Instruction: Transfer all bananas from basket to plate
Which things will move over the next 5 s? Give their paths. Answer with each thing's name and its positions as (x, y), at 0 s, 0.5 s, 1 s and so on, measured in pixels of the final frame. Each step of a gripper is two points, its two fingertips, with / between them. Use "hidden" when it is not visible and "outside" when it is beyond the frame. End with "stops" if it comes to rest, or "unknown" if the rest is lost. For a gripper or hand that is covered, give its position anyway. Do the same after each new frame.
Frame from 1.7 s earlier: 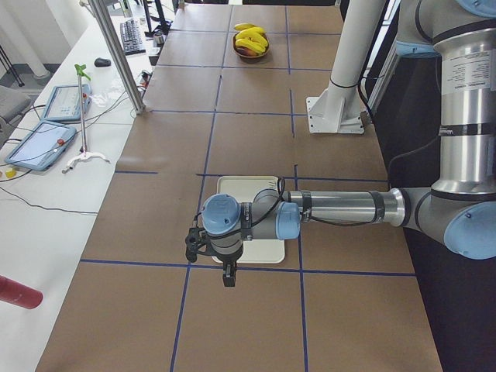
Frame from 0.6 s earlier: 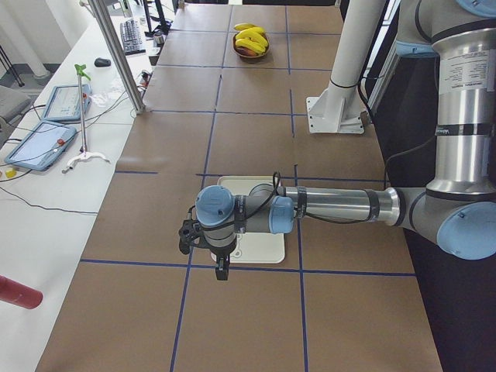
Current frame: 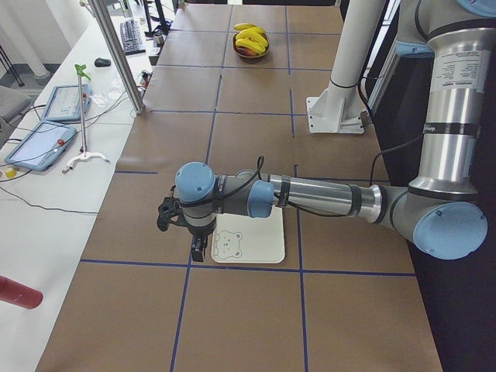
robot's left gripper: (202, 257)/(208, 229) (200, 255)/(207, 227) (201, 255)/(207, 227) (202, 255)/(208, 228) (202, 255)/(208, 228) (202, 255)/(208, 227) (201, 254)/(208, 227) (201, 254)/(208, 226) (201, 254)/(208, 226) (201, 254)/(208, 226) (195, 243)/(203, 216)
robot's right gripper: (243, 1)/outside (235, 9)/(237, 3) (231, 27)/(235, 19) (234, 38)/(239, 30) (239, 43)/(243, 34) (240, 45)/(244, 35) (240, 46)/(244, 37) (240, 47)/(243, 40) (240, 45)/(242, 41) (241, 41)/(243, 37) (232, 49)/(236, 47)

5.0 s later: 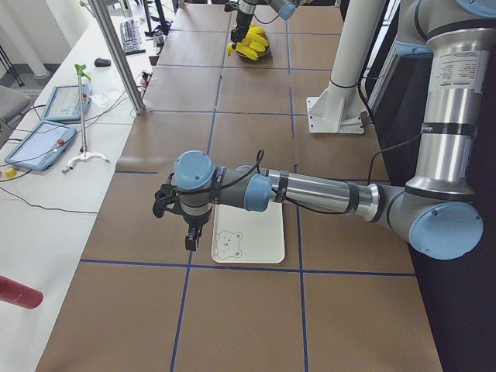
yellow banana: (243, 50) (237, 63) (232, 76) (229, 86) (230, 93) (230, 99) (231, 102) (231, 103) stops
robot's left gripper: (195, 245)/(203, 218) (192, 208)/(202, 184) (198, 168)/(208, 146) (214, 139)/(225, 119) (218, 120)/(230, 102) (226, 115)/(238, 97) (232, 113)/(243, 95) (238, 111)/(248, 93) (241, 107)/(247, 97) stops
robot's right gripper: (233, 48)/(236, 46) (224, 61)/(229, 61) (218, 73)/(224, 74) (213, 82)/(219, 84) (213, 90)/(219, 92) (218, 95)/(224, 97) (221, 96)/(227, 98) (221, 96)/(227, 98) (222, 96)/(227, 98) (222, 94)/(231, 99) (223, 92)/(233, 97)

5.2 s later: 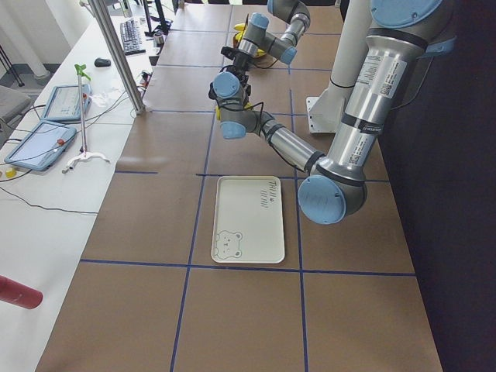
yellow banana: (233, 108) (225, 134) (223, 163) (226, 191) (236, 210) (246, 229) (249, 231) (251, 232) stops
robot's left gripper: (243, 110)/(246, 103) (240, 135)/(243, 126) (239, 165)/(240, 157) (239, 196)/(242, 188) (253, 221)/(257, 213) (259, 234)/(263, 226) (255, 234)/(265, 215) (235, 218)/(243, 198) (222, 209)/(231, 189) stops
robot's right gripper: (223, 91)/(233, 95) (225, 84)/(233, 82) (228, 68)/(234, 63) (229, 55)/(233, 48) (228, 45)/(230, 37) (228, 40)/(229, 32) (228, 40)/(229, 31) (229, 36)/(228, 28) (235, 31)/(231, 22) (239, 33)/(235, 24) (239, 36)/(236, 27)

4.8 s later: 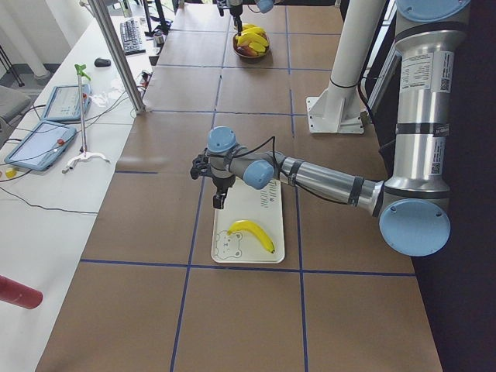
yellow banana: (253, 39) (253, 39) (253, 39) (253, 39) (253, 39) (253, 39) (253, 39) (253, 39) (251, 41) (248, 43) (245, 45)
robot's left gripper: (221, 207)/(229, 188) (221, 207)/(229, 188) (221, 207)/(229, 188) (221, 207)/(229, 188) (221, 207)/(229, 188) (221, 207)/(229, 187) (221, 207)/(229, 187) (221, 207)/(229, 187) (221, 207)/(229, 187) (220, 205)/(229, 186) (215, 189)/(221, 169)
robot's right gripper: (239, 35)/(236, 26) (240, 38)/(237, 29) (243, 40)/(239, 31) (246, 42)/(242, 34) (247, 42)/(243, 35) (247, 42)/(244, 36) (246, 41)/(244, 37) (246, 41)/(244, 37) (250, 35)/(248, 31) (247, 31)/(246, 27) (237, 42)/(237, 38)

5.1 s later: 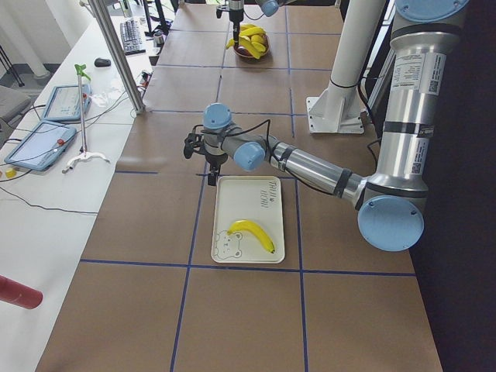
yellow banana: (245, 46) (242, 52) (239, 59) (237, 65) (238, 69) (239, 73) (240, 75) (241, 78) stops
robot's left gripper: (214, 183)/(219, 163) (223, 149)/(226, 130) (233, 127)/(237, 109) (241, 116)/(248, 98) (244, 109)/(254, 91) (247, 103)/(259, 87) (249, 100)/(262, 84) (250, 99)/(262, 83) (250, 99)/(263, 83) stops
robot's right gripper: (236, 46)/(236, 42) (233, 59)/(234, 56) (229, 63)/(232, 61) (229, 65)/(232, 64) (231, 69)/(233, 67) (232, 72)/(234, 71) (234, 74)/(236, 73) (235, 78)/(237, 77) stops

